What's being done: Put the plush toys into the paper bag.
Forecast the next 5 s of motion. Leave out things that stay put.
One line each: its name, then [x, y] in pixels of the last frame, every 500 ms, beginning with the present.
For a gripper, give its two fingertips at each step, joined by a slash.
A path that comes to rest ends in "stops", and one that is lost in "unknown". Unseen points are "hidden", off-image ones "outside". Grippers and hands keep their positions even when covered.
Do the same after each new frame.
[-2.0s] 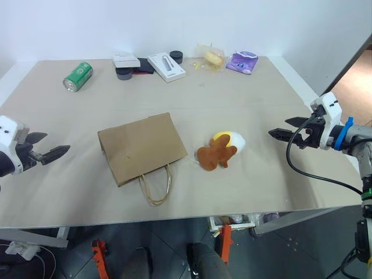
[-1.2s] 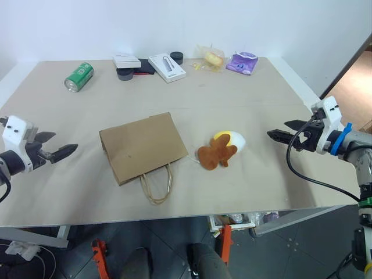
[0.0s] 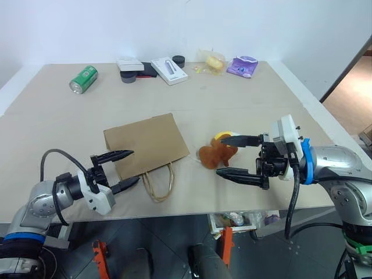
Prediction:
brown paper bag: [144, 149] [144, 149] [146, 148] [146, 145] [149, 137] [151, 137] [149, 137] [148, 135] [148, 135] [150, 135] [151, 135]
brown plush toy: [216, 153] [216, 153] [216, 153] [216, 153] [216, 153] [216, 153] [214, 152] [208, 148] stops
yellow and white plush toy: [229, 142] [229, 142] [229, 142] [229, 142] [229, 142] [229, 142] [227, 141] [221, 137] [226, 141] stops
left gripper: [134, 152]/[141, 177] [142, 155]/[147, 181] [156, 161]/[157, 183] [160, 168]/[159, 171] [163, 141]/[161, 145] [160, 140]/[159, 145] [158, 137]/[157, 142] [162, 134]/[160, 138] [154, 117]/[154, 121] [150, 113]/[151, 116] [148, 108]/[150, 111]
right gripper: [215, 171]/[220, 141] [215, 173]/[220, 144] [214, 171]/[220, 142] [214, 167]/[219, 137] [187, 165]/[196, 143] [178, 148]/[180, 146] [189, 144]/[191, 141] [171, 139]/[173, 137] [168, 143]/[170, 140] [157, 145]/[159, 142] [154, 150]/[157, 146]

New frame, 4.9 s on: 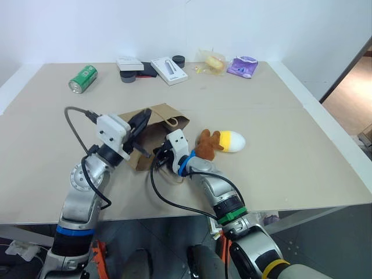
brown paper bag: [151, 135] [150, 134] [149, 132] [149, 131] [152, 131] [148, 128] [149, 127] [150, 125] [149, 124] [148, 122] [146, 121]
brown plush toy: [206, 146] [206, 147] [205, 147] [203, 148] [198, 146] [174, 131] [156, 140] [155, 124] stops
yellow and white plush toy: [229, 141] [229, 141] [229, 141] [229, 142] hidden hidden [230, 142] [230, 142] [230, 143] [230, 143] [215, 139]
left gripper: [149, 109]/[151, 112] [145, 106]/[147, 108] [141, 102]/[143, 105] [140, 100]/[142, 102] [140, 96]/[142, 98] [140, 94]/[142, 97] [140, 95]/[143, 97] [139, 95]/[142, 97] [134, 91]/[137, 93] [128, 88]/[131, 89] [124, 83]/[127, 85]
right gripper: [153, 151]/[155, 148] [158, 144]/[166, 135] [163, 138]/[176, 122] [185, 146]/[198, 134] [195, 145]/[199, 141] [174, 128]/[178, 125] [157, 134]/[161, 132] [163, 119]/[167, 115] [186, 124]/[196, 117] [209, 128]/[225, 119] [205, 135]/[220, 123]

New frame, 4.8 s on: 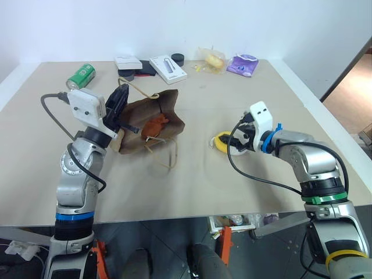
brown paper bag: [147, 121] [144, 121] [141, 121] [138, 120] [140, 118] [149, 120] [148, 121] [147, 121] [148, 121] [149, 120] [150, 118]
yellow and white plush toy: [230, 143] [193, 132] [157, 121] [128, 114] [134, 120] [146, 131] [136, 132] [132, 133] [132, 134] [134, 134] [143, 131]
left gripper: [126, 84]/[128, 85] [121, 83]/[124, 85] [117, 82]/[120, 85] [114, 84]/[118, 86] [120, 89]/[123, 91] [132, 75]/[136, 77] [133, 80]/[136, 81] stops
right gripper: [219, 138]/[235, 127] [184, 130]/[197, 118] [149, 122]/[160, 109] [121, 116]/[131, 102] [127, 121]/[137, 108] [140, 129]/[151, 118] [127, 130]/[139, 114] [145, 133]/[159, 111] [160, 132]/[167, 126] [173, 131]/[170, 144] [180, 96]/[178, 107]

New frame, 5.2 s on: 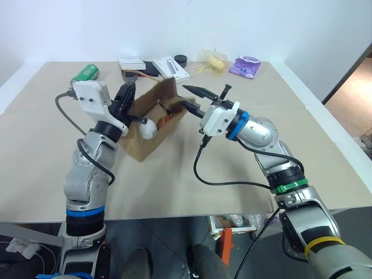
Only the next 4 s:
brown paper bag: [150, 118] [145, 118] [143, 118] [141, 118] [142, 118] [142, 118] [149, 118] [167, 154] [172, 160]
yellow and white plush toy: [146, 131] [140, 129] [138, 128] hidden hidden hidden hidden hidden hidden
left gripper: [132, 81]/[135, 83] [129, 94]/[111, 93] [127, 128]/[109, 118] [128, 138]/[111, 124] [135, 140]/[118, 124] [143, 137]/[124, 124] [140, 129]/[134, 126] [151, 161]/[148, 159] [153, 173]/[142, 153]
right gripper: [182, 85]/[179, 99] [182, 113]/[195, 99] [156, 132]/[161, 125] [141, 131]/[143, 128] [135, 127]/[138, 124] [133, 124]/[136, 121] [166, 114]/[168, 110] [228, 117]/[224, 96] [239, 121]/[234, 96]

